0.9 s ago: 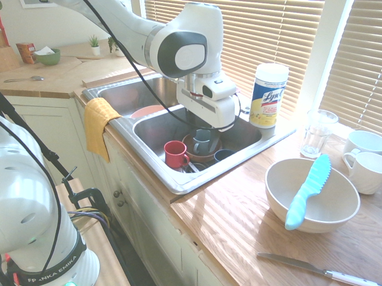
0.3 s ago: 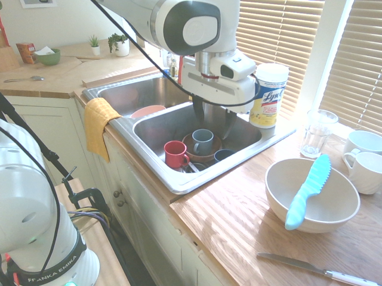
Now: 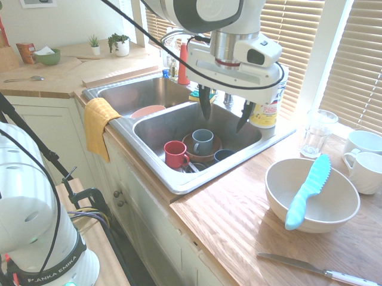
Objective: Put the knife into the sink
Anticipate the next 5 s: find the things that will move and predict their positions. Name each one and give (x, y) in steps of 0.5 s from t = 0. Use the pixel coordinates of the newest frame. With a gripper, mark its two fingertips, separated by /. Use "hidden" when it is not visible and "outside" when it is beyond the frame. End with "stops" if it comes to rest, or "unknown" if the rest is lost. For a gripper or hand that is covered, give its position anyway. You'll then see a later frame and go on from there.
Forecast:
light blue plastic knife: (308, 191) (308, 191) (308, 191) (308, 191) (307, 191) (294, 186) (256, 155) (218, 124) (193, 131) (190, 150) (192, 156)
gripper: (243, 131)/(212, 120) (292, 164)/(253, 154) (314, 196)/(274, 181) (319, 200)/(282, 185) (311, 201)/(288, 191) (304, 198)/(296, 195) (312, 156)/(306, 154) (221, 118)/(218, 117) (189, 131)/(186, 130) (188, 151)/(186, 149) (193, 154)/(190, 152)

